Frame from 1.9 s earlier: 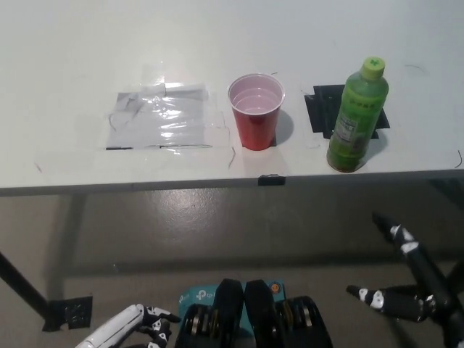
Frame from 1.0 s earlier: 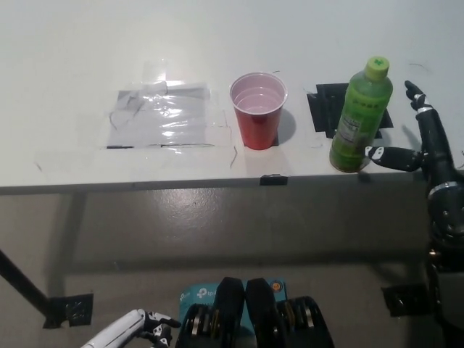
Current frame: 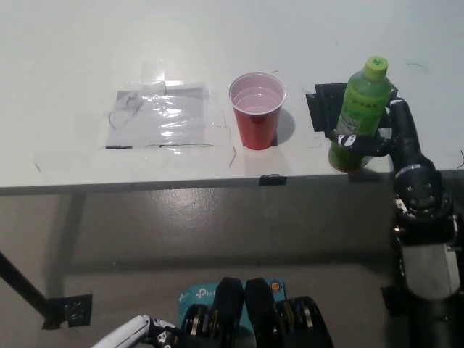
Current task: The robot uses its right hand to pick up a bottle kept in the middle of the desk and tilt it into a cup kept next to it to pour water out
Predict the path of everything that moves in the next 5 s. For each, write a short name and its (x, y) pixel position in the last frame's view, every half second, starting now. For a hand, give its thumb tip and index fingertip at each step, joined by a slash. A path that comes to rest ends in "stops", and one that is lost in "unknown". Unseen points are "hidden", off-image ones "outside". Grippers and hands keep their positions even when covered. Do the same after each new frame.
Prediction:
green tea bottle: (358, 117) (366, 109) (376, 99) (383, 68) (351, 82) (331, 91) (337, 78) (318, 57) (314, 51) (302, 26) (297, 19)
left robot hand: (172, 347)/(187, 336) (176, 347)/(192, 338) (179, 347)/(195, 341) (180, 347)/(196, 340) (179, 347)/(195, 339) (179, 347)/(195, 339) (178, 347)/(194, 333) (178, 347)/(194, 333) (178, 347)/(194, 333) (175, 347)/(191, 326) (174, 347)/(190, 324)
right robot hand: (326, 133)/(380, 85) (331, 136)/(373, 103) (339, 118)/(373, 104) (360, 99)/(389, 70) (345, 116)/(359, 77) (335, 125)/(339, 81) (354, 108)/(351, 68) (344, 83)/(336, 46) (346, 66)/(332, 36) (344, 30)/(326, 4) (342, 17)/(325, 0)

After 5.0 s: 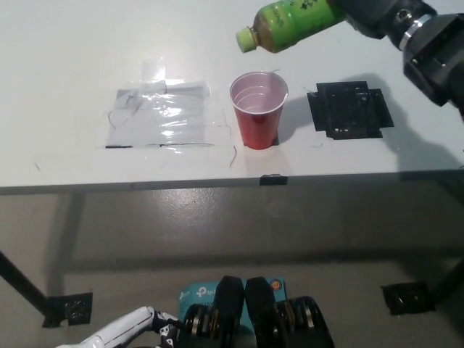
green tea bottle: (297, 19) (306, 20) (297, 25) (304, 34) (349, 69) (334, 90) (323, 102) (323, 111) (320, 104) (328, 102) (326, 102)
left robot hand: (174, 347)/(190, 324) (173, 347)/(189, 323) (172, 346)/(187, 324) (173, 347)/(188, 333) (173, 347)/(189, 335) (174, 347)/(190, 338) (175, 347)/(190, 341) (175, 347)/(190, 343) stops
right robot hand: (342, 17)/(325, 0) (353, 15)/(334, 0) (339, 25)/(324, 2) (326, 55)/(323, 21) (344, 103)/(357, 70) (318, 120)/(341, 93) (302, 130)/(330, 105) (302, 133)/(334, 96) (294, 156)/(347, 92) (315, 157)/(363, 94) (324, 199)/(372, 133)

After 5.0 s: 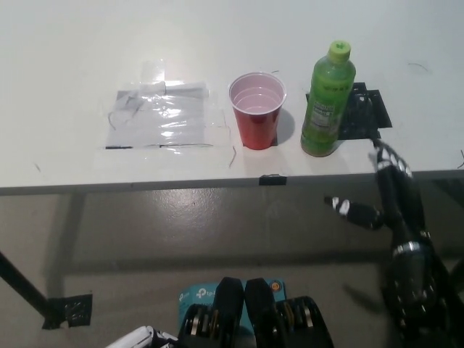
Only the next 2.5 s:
left robot hand: (175, 347)/(190, 345) (173, 347)/(188, 341) (172, 347)/(187, 341) (172, 347)/(187, 341) (172, 347)/(187, 341) (173, 347)/(188, 335)
right robot hand: (324, 199)/(372, 133) (360, 274)/(383, 224) (357, 286)/(360, 246) (357, 288)/(358, 247) (357, 289)/(357, 249) (360, 283)/(355, 244)

